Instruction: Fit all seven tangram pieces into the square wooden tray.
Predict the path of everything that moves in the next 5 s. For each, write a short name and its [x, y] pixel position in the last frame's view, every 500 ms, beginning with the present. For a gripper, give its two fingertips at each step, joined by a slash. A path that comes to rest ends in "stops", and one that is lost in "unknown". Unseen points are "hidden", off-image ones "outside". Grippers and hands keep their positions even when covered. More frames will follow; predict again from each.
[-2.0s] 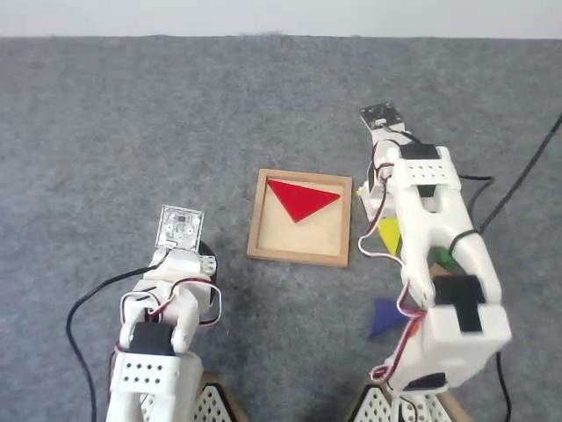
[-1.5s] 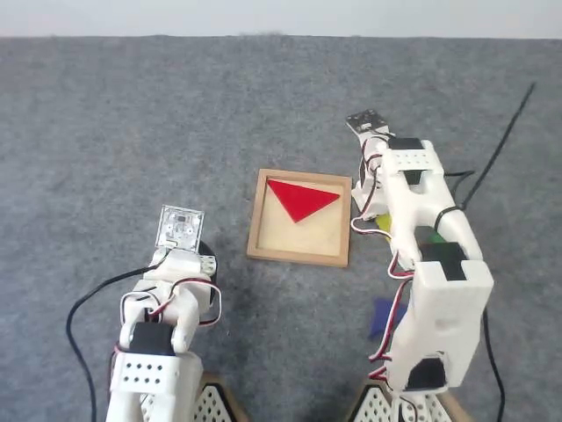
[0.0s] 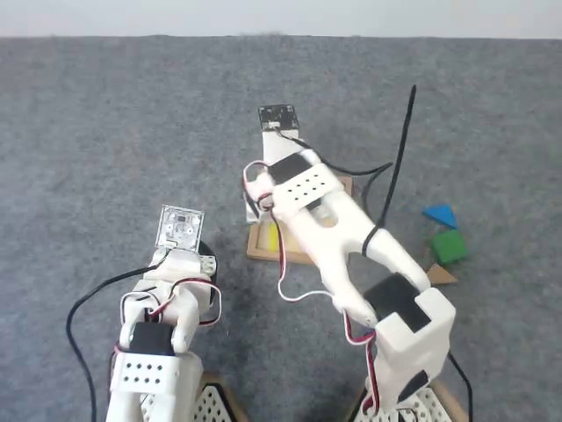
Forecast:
right gripper: [266, 218]/[296, 215] [268, 214]/[299, 213] [270, 210]/[302, 211] [280, 206]/[306, 207] [274, 220]/[297, 218] [279, 214]/[300, 211] [309, 205]/[329, 202] [428, 234]/[447, 231] [452, 242]/[471, 239] [451, 247]/[470, 243] [434, 261]/[452, 256]

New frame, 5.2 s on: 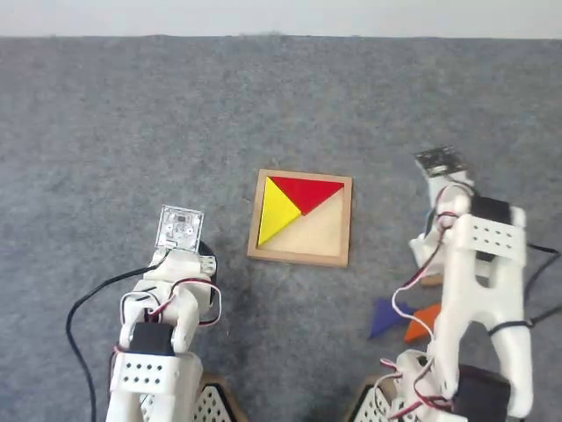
orange parallelogram: [427, 321] [427, 321] [427, 321] [427, 321] [427, 321] [426, 321] [420, 321] [415, 319] [414, 319] [412, 319] [409, 320]
right gripper: [427, 267]/[445, 262] [416, 267]/[435, 263] [421, 275]/[439, 269] [421, 279]/[441, 279] [421, 294]/[442, 297] [414, 301]/[436, 306] [409, 299]/[432, 304] [409, 282]/[434, 288] [412, 274]/[437, 279] [410, 285]/[435, 290] [407, 297]/[434, 301]

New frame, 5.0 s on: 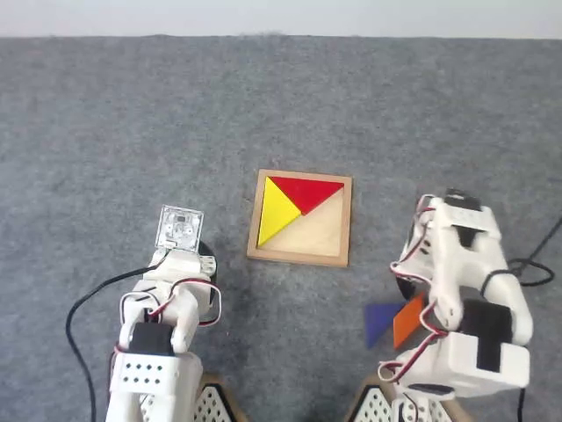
orange parallelogram: [409, 320] [409, 320] [409, 320] [410, 311] [418, 260] [381, 243] [368, 244] [371, 241] [375, 237] [379, 234] [385, 231]
right gripper: [407, 297]/[434, 301] [428, 275]/[450, 283] [396, 316]/[424, 315] [394, 312]/[423, 314] [404, 254]/[432, 262] [368, 226]/[396, 226] [364, 222]/[392, 220] [368, 225]/[395, 224] [366, 230]/[393, 231] [367, 233]/[393, 232] [371, 231]/[394, 226]

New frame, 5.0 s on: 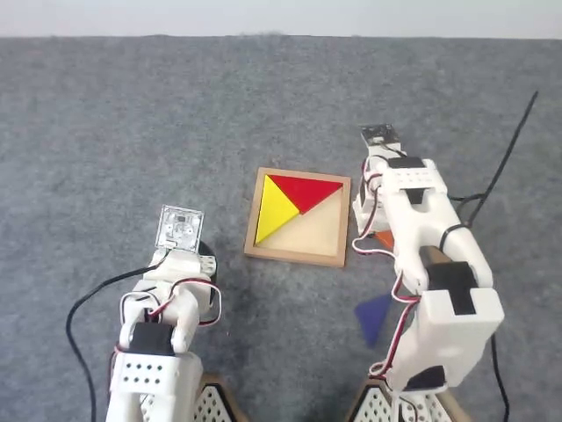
orange parallelogram: [385, 231] [385, 231] [384, 229] [363, 225] [325, 229] [302, 232] [299, 232] [295, 231] [295, 233] [290, 236] [284, 239]
right gripper: [371, 231]/[394, 226] [371, 231]/[394, 226] [371, 228]/[393, 224] [352, 223]/[373, 217] [316, 233]/[333, 219] [297, 241]/[309, 223] [295, 240]/[306, 222] [293, 239]/[302, 221] [308, 225]/[319, 210] [301, 235]/[311, 222] [311, 243]/[322, 232]

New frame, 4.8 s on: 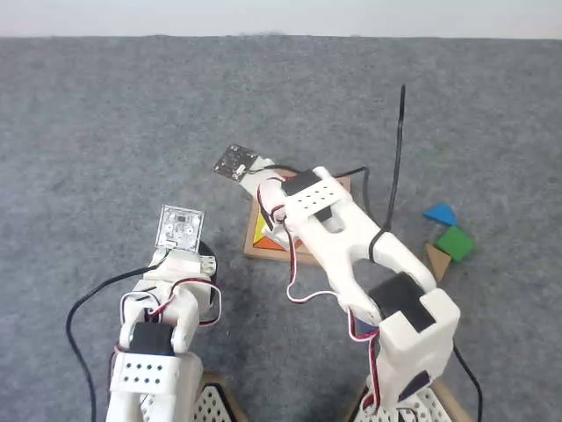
right gripper: [288, 243]/[298, 229] [345, 245]/[358, 235] [402, 247]/[419, 240] [432, 252]/[452, 248] [421, 262]/[444, 259] [418, 271]/[444, 266] [421, 274]/[448, 267] [420, 265]/[446, 258] [420, 259]/[442, 252] [394, 253]/[413, 245] [373, 248]/[392, 239]

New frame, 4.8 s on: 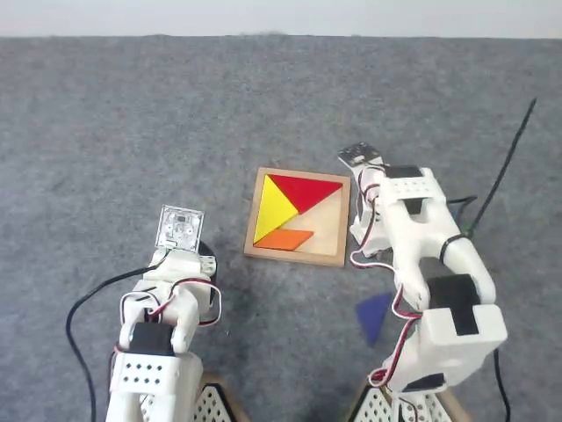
brown small triangle: hidden hidden hidden [384, 243] [384, 243] [378, 240] [362, 233] [343, 224] [325, 219] [309, 222] [299, 223]
right gripper: [373, 249]/[392, 240] [374, 247]/[392, 238] [374, 246]/[392, 237] [374, 245]/[393, 236] [375, 245]/[394, 236] [370, 242]/[388, 233] [354, 235]/[372, 225] [335, 227]/[352, 217] [318, 224]/[333, 212] [305, 230]/[314, 213] [297, 230]/[299, 213]

